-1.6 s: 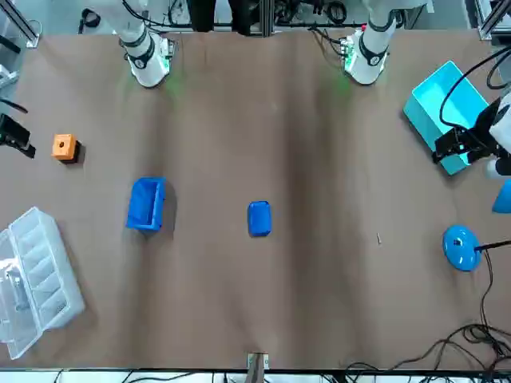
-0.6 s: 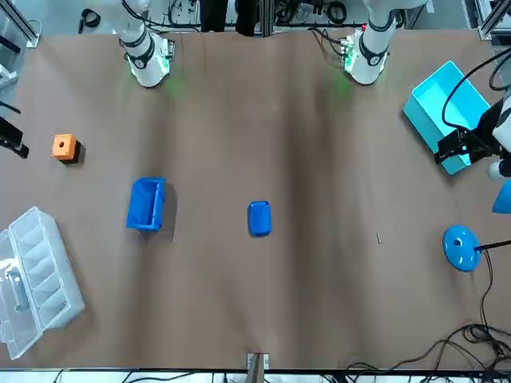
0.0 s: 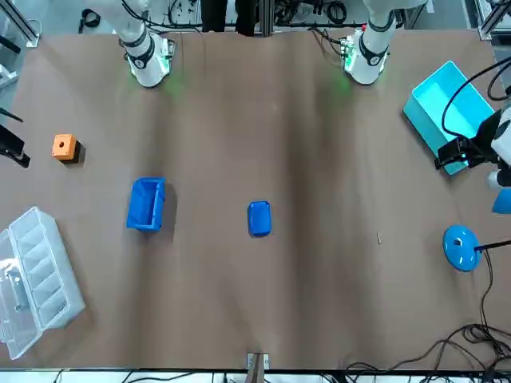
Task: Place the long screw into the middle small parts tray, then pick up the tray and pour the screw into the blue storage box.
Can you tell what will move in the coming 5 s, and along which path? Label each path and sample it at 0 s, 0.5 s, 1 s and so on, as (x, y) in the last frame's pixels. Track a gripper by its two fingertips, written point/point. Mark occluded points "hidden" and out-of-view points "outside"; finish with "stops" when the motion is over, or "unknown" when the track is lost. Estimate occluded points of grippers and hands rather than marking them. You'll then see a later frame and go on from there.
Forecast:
left gripper: (27, 168)/(30, 159) (29, 169)/(31, 160) (30, 170)/(32, 162) (31, 172)/(33, 163) (31, 172)/(33, 163) (33, 171)/(35, 162) (39, 170)/(40, 162) (44, 170)/(46, 161) (50, 169)/(52, 160) stops
right gripper: (435, 160)/(438, 169) (418, 181)/(420, 190) (401, 202)/(403, 211) (386, 220)/(387, 229) (378, 226)/(380, 234) (373, 230)/(375, 237) (371, 231)/(374, 238) stops

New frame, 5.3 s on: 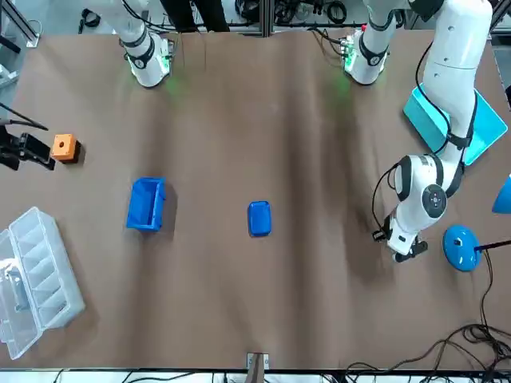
long metal screw: (378, 238) (380, 238) (355, 226) (315, 207) (289, 207) (266, 213) (259, 215) (256, 215) stops
left gripper: (53, 170)/(54, 161) (53, 170)/(54, 161) (53, 170)/(54, 161) (53, 170)/(54, 161) (54, 171)/(55, 162) (55, 173)/(56, 164) (56, 173)/(57, 164) (55, 172)/(56, 163) (102, 169)/(103, 161) (161, 167)/(162, 158) (195, 180)/(195, 172)
right gripper: (374, 235)/(377, 241) (377, 233)/(380, 240) (351, 220)/(355, 228) (312, 200)/(316, 208) (286, 202)/(290, 209) (265, 208)/(267, 214) (258, 210)/(260, 215) (256, 211)/(260, 219) (279, 208)/(283, 218) (307, 203)/(311, 214) (345, 185)/(348, 196)

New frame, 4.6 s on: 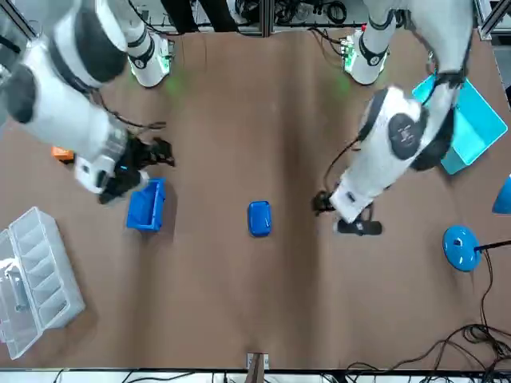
long metal screw: (255, 215) (255, 215) (255, 215) (255, 215) (255, 215) (255, 215) (256, 214) (261, 215) (263, 215) (266, 214) (272, 213)
left gripper: (173, 166)/(173, 158) (201, 184)/(201, 175) (228, 201)/(228, 193) (251, 216)/(251, 207) (254, 216)/(255, 207) (257, 216)/(258, 207) stops
right gripper: (313, 202)/(316, 214) (353, 180)/(356, 191) (394, 159)/(396, 168) (427, 142)/(428, 151) (428, 148)/(430, 156) (429, 150)/(431, 158) (428, 148)/(430, 156) (428, 148)/(430, 156) (426, 148)/(428, 156) (425, 150)/(428, 158) (428, 152)/(430, 160)

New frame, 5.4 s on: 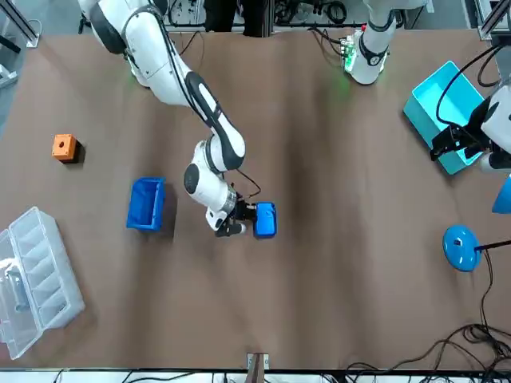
long metal screw: (272, 213) (266, 215) (251, 219) (212, 223) (171, 225) (145, 216) (136, 207) (135, 207) (137, 209) (136, 212) (136, 215)
small blue parts tray: (265, 219) (260, 226) (245, 229) (204, 229) (161, 228) (134, 214) (124, 202) (123, 201) (125, 204) stops
left gripper: (257, 216)/(257, 211) (252, 223)/(252, 217) (236, 227)/(236, 222) (194, 229)/(193, 224) (151, 229)/(150, 225) (124, 218)/(123, 213) (114, 207)/(113, 203) (115, 204)/(113, 200) (121, 204)/(118, 200) stops

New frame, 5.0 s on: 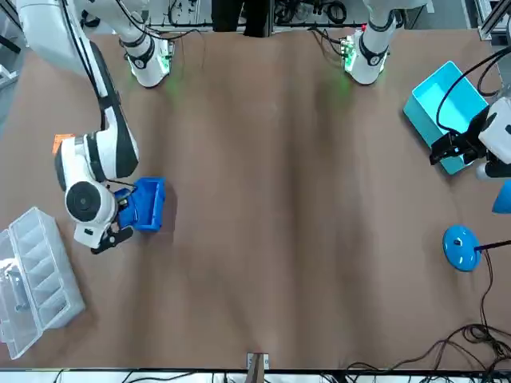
small blue parts tray: (124, 207) (130, 205) (136, 204) (141, 203) (145, 201) (135, 201) (164, 199) (206, 200) (248, 202) (283, 204) (284, 207)
left gripper: (124, 204)/(121, 200) (129, 201)/(127, 198) (134, 199)/(132, 196) (137, 198)/(135, 195) (141, 197)/(138, 194) (132, 198)/(129, 195) (161, 195)/(160, 190) (201, 196)/(201, 191) (243, 198)/(242, 194) (276, 201)/(276, 196) (277, 204)/(277, 199)

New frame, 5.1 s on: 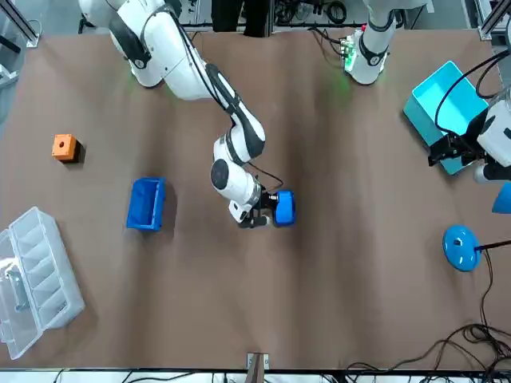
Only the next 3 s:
left gripper: (278, 204)/(278, 199) (278, 208)/(278, 199) (238, 210)/(237, 198) (171, 209)/(170, 197) (96, 195)/(96, 179) (52, 163)/(51, 150) (48, 154)/(50, 144)

